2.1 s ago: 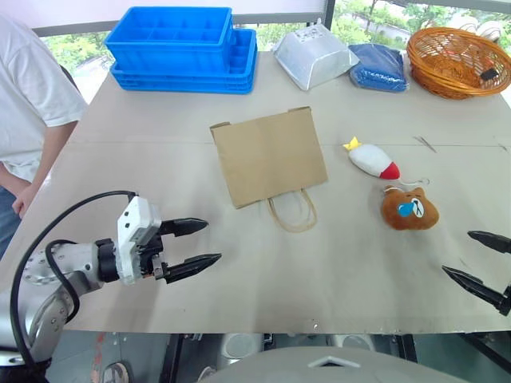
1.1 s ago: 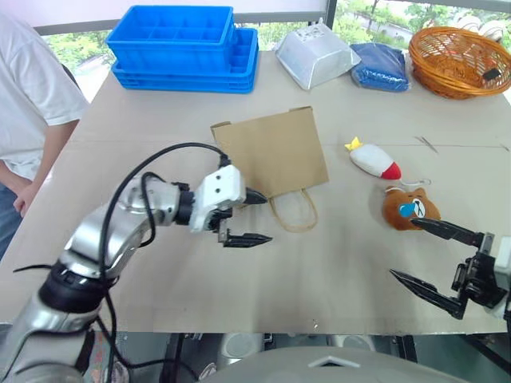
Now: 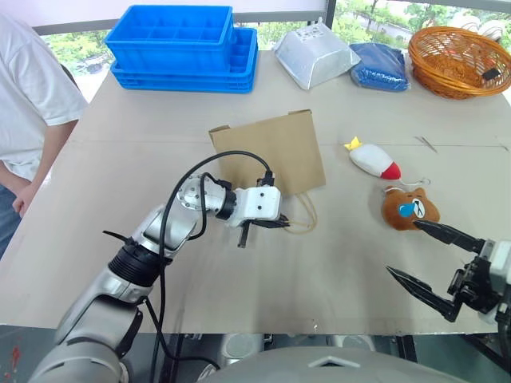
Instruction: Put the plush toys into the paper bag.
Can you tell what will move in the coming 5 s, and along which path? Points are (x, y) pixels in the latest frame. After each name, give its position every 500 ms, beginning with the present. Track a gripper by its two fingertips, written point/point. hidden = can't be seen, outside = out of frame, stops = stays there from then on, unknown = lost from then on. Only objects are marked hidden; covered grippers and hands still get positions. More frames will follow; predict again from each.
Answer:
brown paper bag: (267, 160) (274, 153) (254, 156) (229, 168) (233, 170) (237, 172) (240, 170) (242, 167) (263, 152) (270, 141) (271, 137)
left gripper: (289, 220)/(291, 225) (296, 160)/(297, 163) (299, 138)/(300, 141) (295, 140)/(295, 143) (296, 145)/(297, 148) (297, 150)/(298, 152) (297, 136)/(298, 139) (294, 112)/(296, 116) (284, 89)/(285, 92) (272, 100)/(273, 103) (271, 108)/(272, 111)
right gripper: (413, 223)/(386, 266) (346, 196)/(338, 209) (305, 178)/(303, 182) (299, 172)/(298, 176) (284, 174)/(283, 178) (269, 177)/(268, 181) (251, 186)/(250, 190) (240, 191)/(239, 195) (242, 166)/(240, 170) (257, 149)/(248, 160) (308, 145)/(293, 162)

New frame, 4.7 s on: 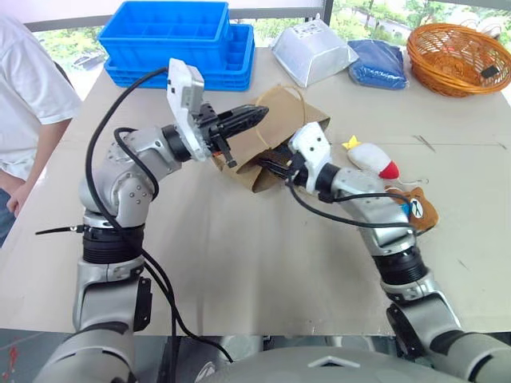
brown paper bag: (271, 137) (272, 137) (273, 137) (274, 138) (274, 138) (273, 138) (274, 139) (272, 136) (269, 132) (241, 138) (220, 156)
white, red and yellow plush toy: (373, 160) (373, 160) (373, 160) (373, 160) (369, 159) (354, 152) (320, 107) (287, 89) (287, 128) (282, 150) (267, 154)
left gripper: (267, 108)/(269, 110) (273, 109)/(274, 111) (278, 110)/(279, 113) (279, 111)/(280, 113) (278, 112)/(279, 115) (281, 105)/(282, 107) (285, 105)/(286, 107) (277, 92)/(278, 94) (264, 77)/(267, 80) (282, 99)/(284, 101) (294, 110)/(296, 113)
right gripper: (267, 144)/(254, 160) (335, 146)/(319, 163) (402, 147)/(383, 166) (395, 156)/(381, 178) (389, 164)/(383, 175) (375, 161)/(370, 170) (340, 132)/(334, 141) (301, 125)/(295, 133) (300, 152)/(296, 159) (299, 161)/(296, 167) (285, 155)/(283, 162)

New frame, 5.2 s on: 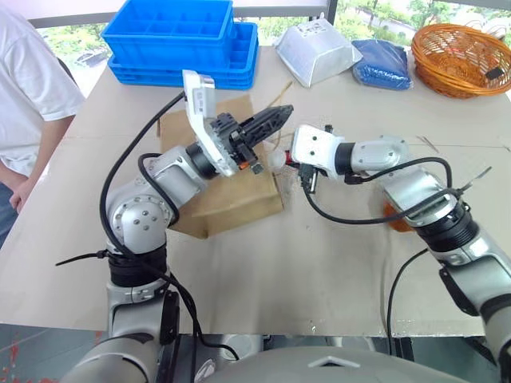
brown paper bag: (219, 166) (222, 169) (226, 171) (240, 170) (231, 173) (224, 177) (237, 173) (251, 169) (262, 166) stops
white, red and yellow plush toy: (262, 156) hidden hidden (264, 168) (255, 175) (247, 184) (260, 177) (274, 171) (284, 166) stops
brown bear plush toy: (410, 209) (410, 209) (410, 209) (410, 209) (410, 209) (410, 209) (410, 209) (410, 209) (411, 212) (398, 176) (363, 154)
left gripper: (292, 106)/(294, 109) (291, 111)/(292, 114) (289, 116)/(291, 120) (298, 109)/(299, 113) (284, 127)/(285, 130) (274, 139)/(275, 142) (288, 130)/(290, 133) (303, 121)/(304, 125) (317, 117)/(319, 120) (315, 115)/(317, 118) (311, 113)/(313, 117)
right gripper: (280, 154)/(279, 161) (296, 152)/(289, 170) (312, 149)/(299, 179) (335, 150)/(314, 183) (332, 166)/(314, 189) (328, 180)/(312, 195) (365, 182)/(345, 200) (402, 184)/(378, 204) (428, 199)/(408, 224) (405, 173)/(395, 184) (374, 150)/(368, 159)

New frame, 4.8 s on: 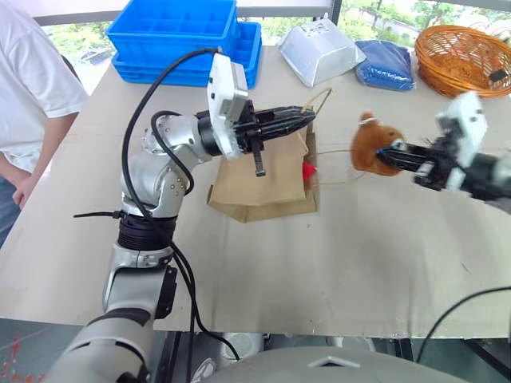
brown paper bag: (263, 166) (255, 168) (247, 171) (240, 172) (238, 172) (236, 172) (245, 166) (269, 152) (293, 137) (305, 136) (317, 138)
white, red and yellow plush toy: (286, 168) hidden hidden hidden hidden hidden hidden hidden (303, 144) (305, 139) (313, 142)
brown bear plush toy: (378, 148) (341, 162) (305, 177) (275, 189) (274, 188) (272, 188) (274, 180) (284, 165) (293, 149) (303, 148) (315, 154)
left gripper: (315, 113)/(316, 116) (307, 115)/(308, 118) (299, 116)/(300, 120) (292, 118)/(294, 121) (289, 118)/(291, 121) (286, 117)/(287, 121) (278, 109)/(280, 112) (264, 96)/(266, 99) (251, 82)/(252, 85) (257, 80)/(266, 91) (256, 98)/(272, 118)
right gripper: (380, 149)/(375, 155) (366, 152)/(356, 166) (352, 155)/(336, 178) (343, 171)/(323, 192) (336, 176)/(323, 190) (329, 181)/(324, 187) (329, 160)/(327, 163) (334, 121)/(332, 124) (339, 82)/(336, 85) (327, 61)/(325, 64) (333, 89)/(327, 97)

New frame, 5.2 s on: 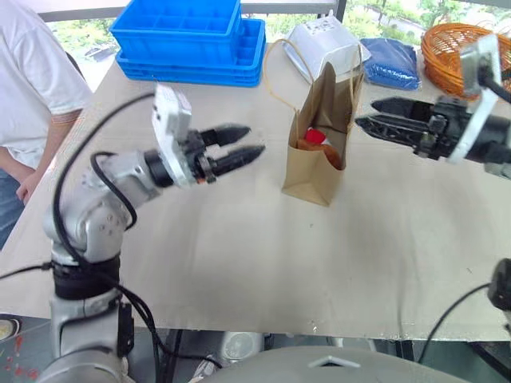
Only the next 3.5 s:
brown paper bag: (322, 137) (324, 137) (323, 137) (328, 140) (335, 141) (309, 137) (287, 179) (285, 179)
white, red and yellow plush toy: (317, 142) (318, 142) (316, 140) (321, 140) (328, 140) (306, 136) (293, 175) (294, 174)
brown bear plush toy: (319, 155) (320, 155) (310, 151) (305, 148) hidden hidden hidden (267, 176)
left gripper: (252, 128)/(266, 148) (273, 149)/(298, 176) (284, 151)/(306, 180) (283, 144)/(303, 176) (287, 152)/(292, 156) (258, 140)/(261, 143) (232, 175)/(236, 177) (210, 167)/(224, 189)
right gripper: (370, 104)/(354, 120) (370, 181)/(367, 188) (324, 176)/(323, 183) (277, 176)/(275, 181) (295, 178)/(292, 184) (366, 156)/(348, 196) (370, 181)/(357, 227) (396, 185)/(378, 232)

